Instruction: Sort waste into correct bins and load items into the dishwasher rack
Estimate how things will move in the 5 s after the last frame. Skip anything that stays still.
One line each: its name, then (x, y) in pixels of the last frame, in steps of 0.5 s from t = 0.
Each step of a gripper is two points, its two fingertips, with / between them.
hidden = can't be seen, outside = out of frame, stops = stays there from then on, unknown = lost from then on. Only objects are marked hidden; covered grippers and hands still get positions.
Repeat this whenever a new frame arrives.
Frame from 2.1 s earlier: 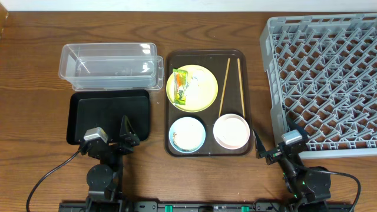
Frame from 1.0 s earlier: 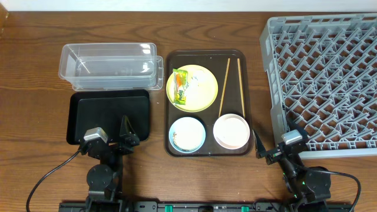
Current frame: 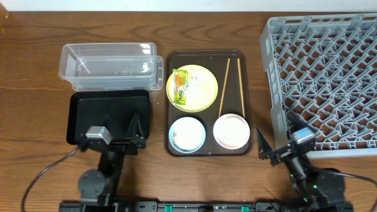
crumpled white napkin: (195, 84) (195, 84) (195, 84) hidden hidden (195, 84) (195, 84) hidden hidden hidden (136, 67)
robot's left gripper: (108, 110)/(138, 114) (125, 89)/(154, 88) (155, 82)/(178, 82) (189, 76)/(212, 83) (200, 80)/(212, 83) (207, 83)/(207, 83) (194, 69)/(213, 74) (195, 77)/(209, 81) (197, 67)/(198, 67) (139, 53)/(155, 52) (177, 66)/(193, 69)
robot's right gripper: (257, 128)/(289, 114) (249, 98)/(279, 87) (246, 90)/(274, 84) (257, 84)/(286, 86) (257, 86)/(286, 88) stops

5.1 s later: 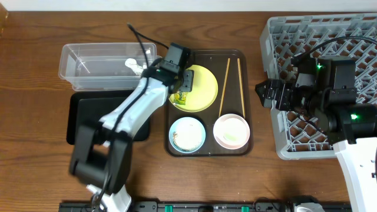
green snack wrapper: (180, 87) (180, 88) (165, 66) (141, 70) (143, 68) stops
white cup: (232, 131) (232, 131) (232, 131) (232, 131) (232, 131) (232, 131) (230, 119) (211, 93) (201, 84) stops
robot's left gripper: (177, 70)/(194, 73) (185, 83)/(187, 83) (173, 53)/(174, 53) (132, 55)/(151, 55) (172, 75)/(195, 82) (224, 115)/(239, 123) (231, 124)/(232, 124) (194, 74)/(194, 74) (191, 84)/(191, 84) stops
robot's right gripper: (257, 87)/(286, 89) (257, 87)/(286, 90) (257, 87)/(286, 90) (257, 89)/(286, 92) (257, 89)/(286, 92) (259, 88)/(288, 92) (259, 89)/(288, 94) (246, 85)/(270, 77) (213, 106)/(220, 73) (198, 101)/(202, 76) (197, 100)/(202, 73)

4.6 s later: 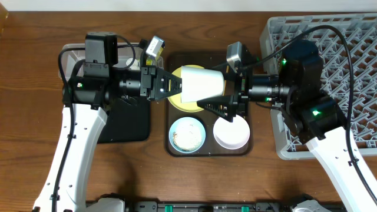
white cup: (202, 84) (202, 87) (201, 88) (200, 87) (200, 88) (200, 87) (221, 90) (274, 100) (296, 111) (298, 122) (298, 122)
robot's left gripper: (191, 84)/(191, 84) (191, 84)/(191, 84) (191, 84)/(191, 84) (191, 84)/(191, 84) (192, 83)/(191, 83) (191, 83)/(191, 83) (192, 83)/(191, 84) (192, 83)/(191, 84) (192, 81)/(191, 83) (191, 81)/(192, 82) (203, 90)/(211, 90)
robot's right gripper: (197, 103)/(203, 72) (197, 103)/(201, 72) (198, 106)/(201, 75) (198, 107)/(200, 74) (198, 107)/(200, 77) (192, 107)/(192, 78) (194, 103)/(195, 80) (266, 96)/(281, 98) (296, 116)/(315, 125) (286, 114)/(311, 126) (281, 89)/(307, 102)

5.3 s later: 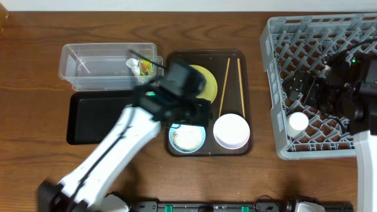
light blue bowl: (187, 135) (187, 133) (185, 129) (165, 119) (143, 108) (134, 105) (130, 105) (129, 105) (130, 103) (139, 108) (154, 117)
leftover rice: (187, 137) (186, 135) (185, 131) (162, 124) (137, 117) (127, 120) (124, 121) stops
robot's left gripper: (204, 111)/(220, 113) (208, 123)/(219, 123) (210, 126)/(210, 126) (198, 108)/(199, 108) (147, 90)/(147, 89) (129, 95)/(129, 95) (124, 95)/(124, 95) (124, 94)/(124, 94) (127, 93)/(127, 93) (128, 95)/(128, 95) (189, 122)/(189, 122)

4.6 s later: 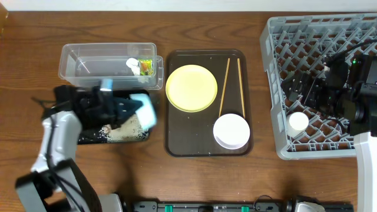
light blue bowl: (143, 111) (159, 119) (175, 127) (184, 132) stops
robot's left gripper: (139, 98)/(139, 97) (196, 126)/(197, 126) (194, 128)/(211, 131) (164, 91)/(187, 91) (145, 90)/(174, 92) (132, 67)/(167, 74) (116, 102)/(149, 111) (117, 113)/(149, 121) (121, 115)/(151, 123) stops
robot's right gripper: (283, 84)/(310, 95) (283, 83)/(310, 94) (283, 83)/(310, 94) (283, 83)/(310, 94) (283, 83)/(310, 94) (283, 83)/(310, 94) (283, 83)/(310, 93) (283, 83)/(310, 93) (283, 83)/(310, 94) (283, 83)/(310, 94) (236, 75)/(260, 75)

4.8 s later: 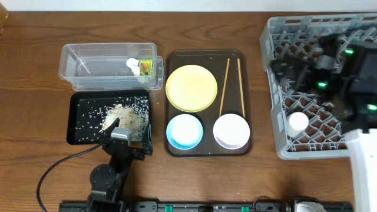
wooden chopstick: (224, 88) (224, 88) (224, 88) (223, 88) (222, 88) (226, 87) (233, 87) (255, 75) (236, 83) (219, 90) (218, 90)
robot's right gripper: (268, 63)/(293, 68) (229, 73)/(249, 74) (228, 84)/(238, 85) (226, 83)/(236, 83) (223, 78)/(232, 79) (227, 80)/(232, 80) (235, 86)/(235, 86) (282, 56)/(282, 56) (292, 57)/(292, 57) (243, 74)/(259, 73) (217, 73)/(227, 71)

